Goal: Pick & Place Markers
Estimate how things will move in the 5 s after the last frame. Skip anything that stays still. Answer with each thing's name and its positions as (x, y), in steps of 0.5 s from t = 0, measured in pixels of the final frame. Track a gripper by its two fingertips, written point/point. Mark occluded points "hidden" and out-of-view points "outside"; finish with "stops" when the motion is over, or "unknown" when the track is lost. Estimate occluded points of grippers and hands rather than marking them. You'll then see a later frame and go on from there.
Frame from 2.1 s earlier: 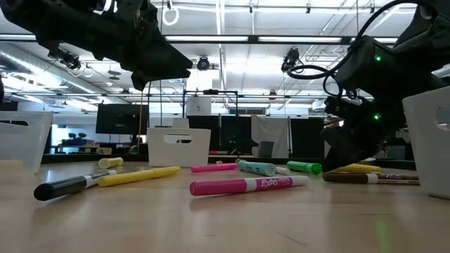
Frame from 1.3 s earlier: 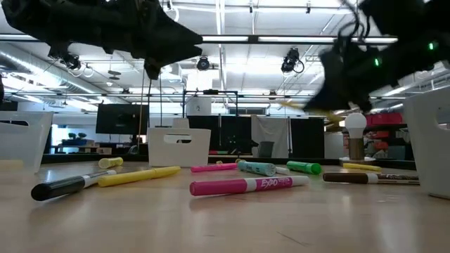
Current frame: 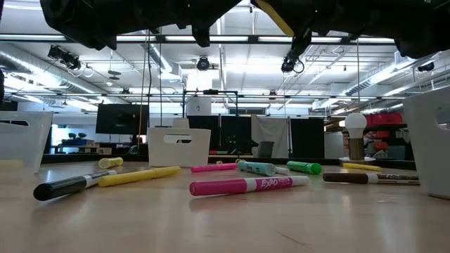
yellow marker: (271, 12) (278, 7) (283, 3) (285, 3) (184, 24) (59, 50) (13, 100) hidden hidden hidden hidden
robot's left gripper: outside outside outside outside outside (73, 17)/(72, 14) (52, 88)/(54, 86) outside outside (101, 17)/(95, 1) (174, 49)/(172, 34)
robot's right gripper: outside outside outside outside (259, 6)/(252, 21) (252, 17)/(247, 31) (252, 18)/(247, 32) (252, 18)/(247, 32) (252, 20)/(247, 33) (247, 28)/(244, 41) (243, 44)/(243, 55)

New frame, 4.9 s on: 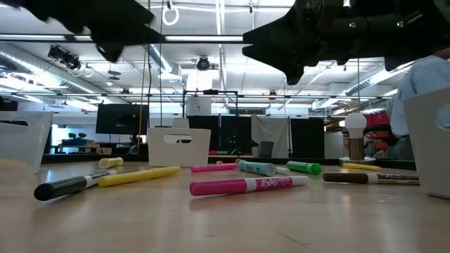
yellow marker: (362, 167) (362, 167) (362, 167) (351, 147) (323, 99) (296, 50) (269, 16) (243, 3) (241, 2) (120, 25) (1, 66)
robot's left gripper: (162, 38)/(156, 21) (183, 72)/(190, 63) (183, 73)/(189, 64) (183, 75)/(189, 66) (185, 76)/(190, 66) (190, 48)/(192, 36) (202, 15)/outside outside outside (135, 3)/outside outside
robot's right gripper: (243, 39)/(243, 51) (279, 93)/(285, 98) (347, 153)/(363, 147) (361, 173)/(374, 170) (358, 171)/(360, 171) (291, 89)/(291, 90) (264, 6)/(264, 8) outside outside (227, 13)/(227, 26) (225, 19)/(226, 31)

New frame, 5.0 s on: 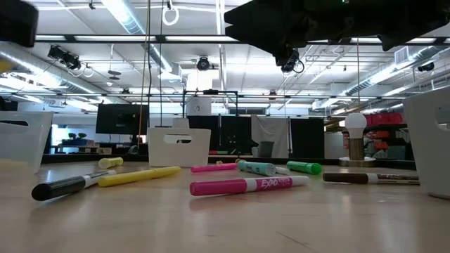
white plastic bin: (15, 142) (12, 142) (4, 142) stops
robot's left gripper: outside outside outside outside (119, 31)/(120, 29) (178, 57)/(180, 53) (267, 77)/(276, 64) (257, 66)/(267, 57) (244, 59)/(254, 52) (233, 37)/(242, 30) (228, 36)/(237, 28)
robot's right gripper: (225, 19)/(226, 31) (225, 20)/(226, 32) (226, 23)/(226, 34) (226, 25)/(227, 37) (238, 41)/(238, 51) (291, 68)/(291, 74) (313, 91)/(316, 94) (306, 81)/(312, 91) (306, 81)/(310, 92) (309, 77)/(310, 91) (309, 79)/(311, 93)

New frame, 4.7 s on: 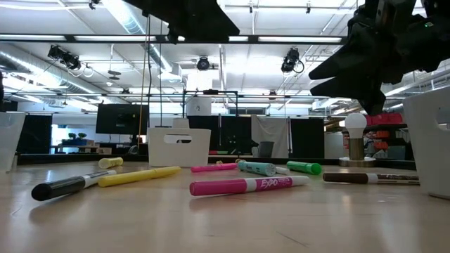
green marker: (304, 167) (304, 167) (304, 167) (304, 167) (304, 167) (304, 167) (304, 167) (304, 167) (304, 167) (308, 153) (319, 116)
robot's left gripper: (228, 38)/(238, 32) (228, 34)/(237, 26) (228, 35)/(237, 27) (227, 35)/(237, 28) (194, 34)/(201, 31) (138, 51)/(145, 50) (131, 56)/(140, 55) (132, 55)/(142, 53) stops
robot's right gripper: (309, 77)/(310, 91) (309, 78)/(310, 92) (309, 78)/(310, 92) (299, 63)/(301, 78) (282, 9)/(283, 28) (257, 24)/(261, 37) (268, 110)/(277, 117) (286, 139)/(299, 143) (290, 145)/(303, 149) (298, 172)/(309, 172) (308, 172)/(311, 172)

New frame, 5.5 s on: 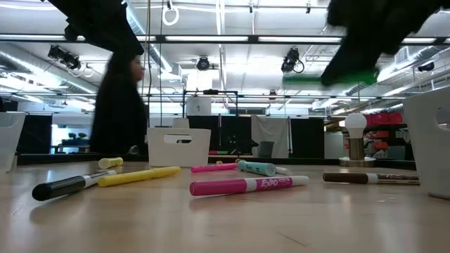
white marker with dark label: (271, 169) (271, 169) (271, 169) (271, 169) (271, 169) (271, 169) (271, 169) (272, 169) (279, 153) (289, 128) (269, 17)
robot's left gripper: (134, 55)/(143, 52) (135, 54)/(144, 51) (135, 53)/(145, 50) (136, 53)/(146, 49) (136, 53)/(146, 49) (136, 53)/(146, 49) (137, 52)/(146, 48) (137, 52)/(146, 48) (137, 55)/(147, 51) (151, 67)/(160, 68) (218, 79)/(225, 79)
robot's right gripper: (321, 84)/(321, 88) outside outside outside outside (241, 66)/(250, 75) (264, 137)/(279, 139) (267, 150)/(279, 151) (284, 179)/(288, 178) (288, 129)/(289, 129) (262, 16)/(262, 17)

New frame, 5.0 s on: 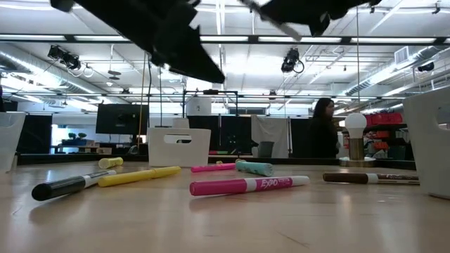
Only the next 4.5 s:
white marker with dark label: (269, 17) (308, 2) (307, 1) (307, 1) (306, 2) (273, 15) (207, 55) (183, 86) hidden hidden
robot's left gripper: (218, 79)/(225, 79) (243, 20)/(245, 2) outside outside outside outside (207, 26)/(209, 25) (189, 87)/(191, 86) (191, 130)/(194, 130) (191, 144)/(193, 144)
robot's right gripper: (262, 16)/(262, 17) outside outside outside outside outside/(285, 8) (282, 49)/(284, 59) (281, 50)/(283, 60) stops

